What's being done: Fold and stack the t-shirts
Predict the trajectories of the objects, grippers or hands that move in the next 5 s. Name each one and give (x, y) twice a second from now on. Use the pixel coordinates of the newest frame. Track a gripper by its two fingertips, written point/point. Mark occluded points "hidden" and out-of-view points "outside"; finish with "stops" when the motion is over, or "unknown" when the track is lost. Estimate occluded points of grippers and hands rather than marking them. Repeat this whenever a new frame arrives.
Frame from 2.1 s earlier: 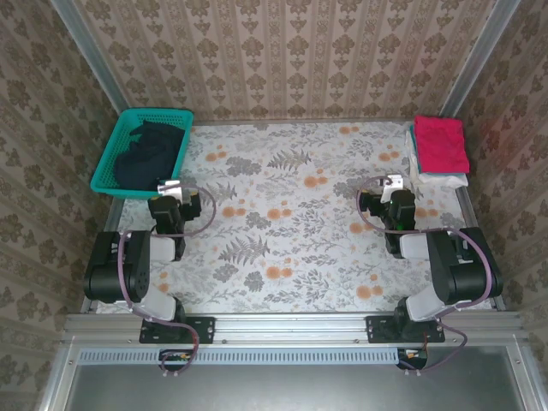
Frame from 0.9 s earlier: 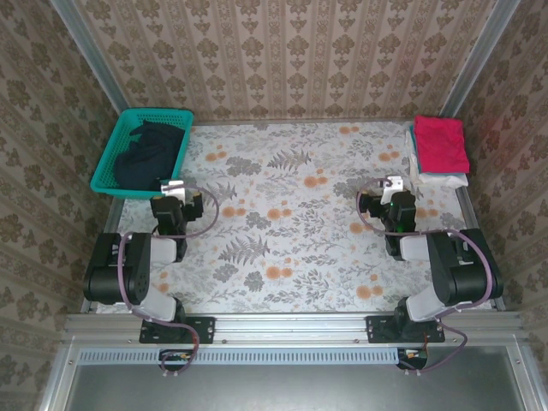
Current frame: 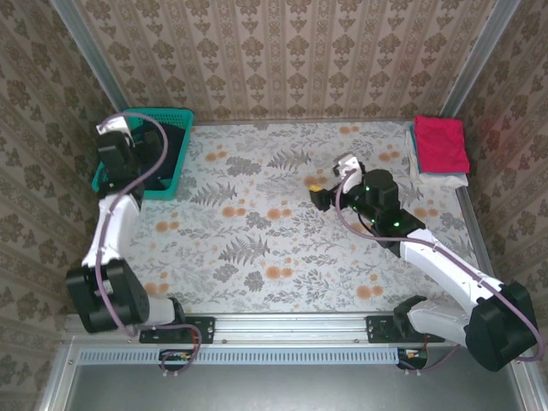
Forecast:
navy t-shirt: (149, 157) (149, 157) (149, 144) (150, 131) (165, 118) (209, 103) (246, 144) (282, 189) (287, 195) stops
robot's left gripper: (115, 146)/(148, 136) (124, 163)/(147, 147) (143, 166)/(144, 165) (130, 117)/(131, 116) (122, 49)/(123, 48) (199, 42)/(201, 41) (283, 134)/(311, 133) (228, 179)/(252, 168) (244, 213)/(256, 204) (241, 219)/(255, 205) (239, 229)/(249, 218)
robot's right gripper: (313, 186)/(340, 168) (283, 211)/(301, 183) (279, 216)/(294, 184) (279, 215)/(294, 183) (275, 216)/(290, 187) (278, 219)/(294, 191) (299, 215)/(322, 189) (312, 212)/(340, 206) (316, 201)/(337, 206) (317, 190)/(327, 195) (322, 191)/(322, 191)

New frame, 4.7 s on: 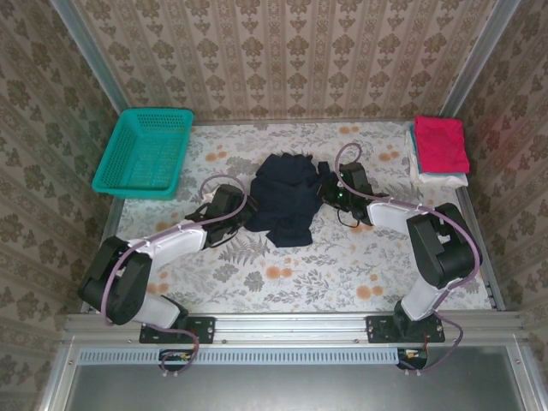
navy t-shirt: (287, 195) (287, 195) (289, 193) (319, 185) (331, 184) (326, 192) (332, 191) (317, 177) (302, 172) (293, 172) (292, 172)
robot's left gripper: (238, 217)/(250, 205) (241, 228)/(245, 224) (241, 213)/(241, 212) (193, 139)/(193, 139) (207, 154)/(228, 144) (246, 191)/(270, 180) (283, 191)/(297, 183) (289, 156)/(289, 156) (253, 135)/(269, 128) (236, 174)/(253, 165) (261, 192)/(273, 183)
robot's right gripper: (321, 191)/(323, 192) (322, 191)/(322, 191) (324, 183)/(324, 183) (335, 142)/(335, 142) (338, 132)/(338, 132) (358, 155)/(359, 155) (392, 170)/(392, 171) (353, 184)/(353, 184) (310, 178)/(328, 181) (334, 178)/(352, 186) (326, 182)/(343, 189)

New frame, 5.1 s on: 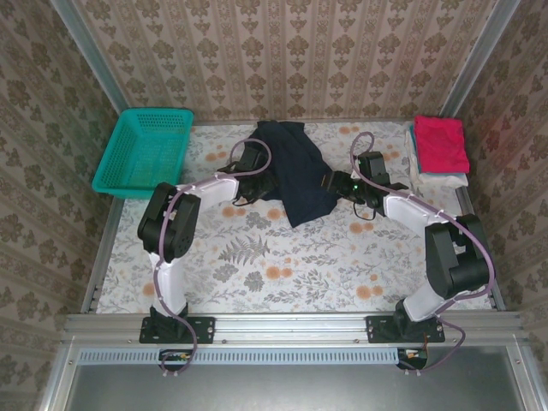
navy t-shirt: (292, 172) (292, 172) (292, 172) (292, 172) (292, 172) (289, 173) (286, 172) (292, 160) (291, 163) (281, 188) (283, 190)
robot's left gripper: (260, 193)/(272, 185) (254, 196)/(266, 187) (258, 194)/(270, 185) (251, 192)/(264, 185) (259, 195)/(262, 194) (249, 193)/(249, 193) (241, 191)/(241, 191) (195, 142)/(195, 142) (171, 124)/(171, 123) (199, 147)/(199, 147) (199, 147)/(225, 138)
robot's right gripper: (326, 182)/(343, 189) (326, 181)/(342, 188) (326, 182)/(343, 190) (326, 183)/(342, 191) (326, 183)/(342, 191) (314, 196)/(331, 200) (315, 198)/(315, 198) (359, 122)/(359, 122) (364, 127)/(364, 127) (340, 153)/(340, 153) (328, 142)/(348, 147)

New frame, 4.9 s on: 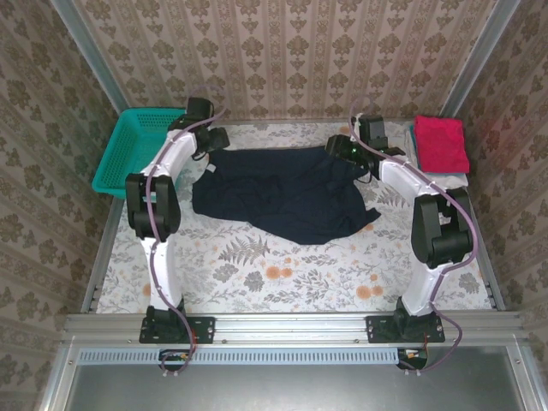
navy t-shirt: (283, 190) (283, 190) (283, 190) (283, 191) (285, 193) (285, 193) (285, 193) (284, 198) (282, 203) (284, 201) (282, 158)
robot's left gripper: (203, 148)/(222, 142) (181, 183)/(206, 167) (177, 212)/(199, 192) (190, 209)/(209, 188) (222, 208)/(233, 185) (234, 202)/(235, 182) (236, 194)/(236, 190) (222, 202)/(222, 202) (211, 216)/(212, 216) (211, 212)/(212, 211) (170, 121)/(170, 120)
robot's right gripper: (330, 145)/(343, 150) (276, 179)/(297, 174) (263, 197)/(276, 198) (259, 188)/(259, 188) (256, 175)/(256, 175) (256, 176)/(256, 177) (256, 178)/(257, 178) (280, 173)/(294, 178) (347, 169)/(358, 177) (341, 165)/(341, 165) (381, 79)/(381, 79)

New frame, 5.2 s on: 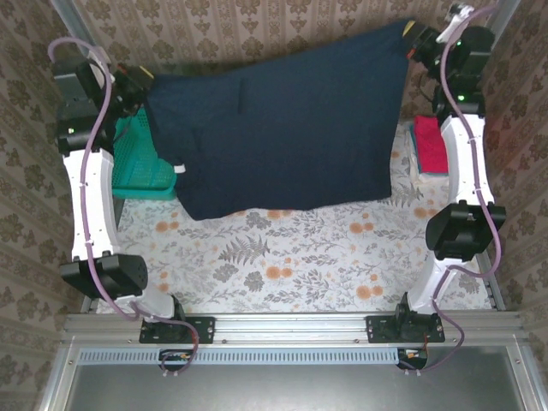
navy t-shirt: (280, 129) (261, 133) (294, 164) (271, 159) (267, 84) (269, 133) (281, 186) (284, 195) (286, 199) (286, 199) (286, 194)
robot's left gripper: (149, 77)/(150, 76) (140, 86)/(141, 85) (111, 76)/(111, 76) (132, 65)/(133, 65) (122, 10)/(122, 10) (158, 105)/(158, 105) (195, 223)/(196, 223) (190, 247)/(192, 244) (175, 236)/(194, 213) (211, 193)/(231, 176) (218, 183)/(236, 166)
robot's right gripper: (410, 26)/(411, 26) (419, 62)/(419, 62) (464, 77)/(464, 77) (422, 59)/(423, 59) outside (418, 103)/(418, 103) (389, 218)/(389, 218) (395, 245)/(395, 245) (392, 237)/(409, 254) (357, 191)/(376, 203) (351, 167)/(369, 180)

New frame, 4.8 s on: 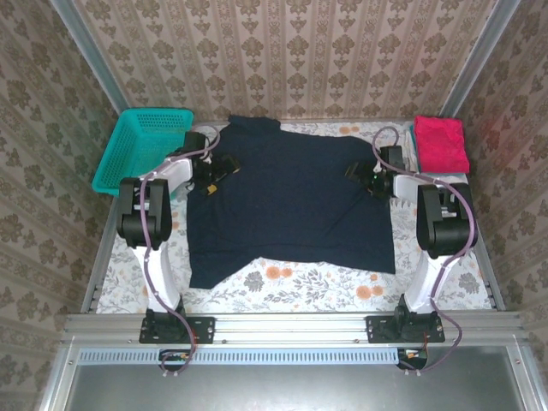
robot's left gripper: (216, 188)/(236, 171) (217, 184)/(236, 167) (193, 216)/(213, 200) (190, 250)/(199, 239) (196, 257)/(203, 247) (200, 256)/(201, 255) (195, 260)/(202, 250) (200, 266)/(204, 259) (201, 260)/(202, 259) stops
robot's right gripper: (351, 176)/(369, 188) (352, 165)/(373, 179) (363, 170)/(390, 178) (353, 194)/(380, 200) (353, 195)/(380, 201) (357, 196)/(385, 204) (365, 202)/(393, 213) (364, 204)/(391, 215) (375, 215)/(396, 229) (393, 257)/(402, 267) (392, 255)/(399, 263)

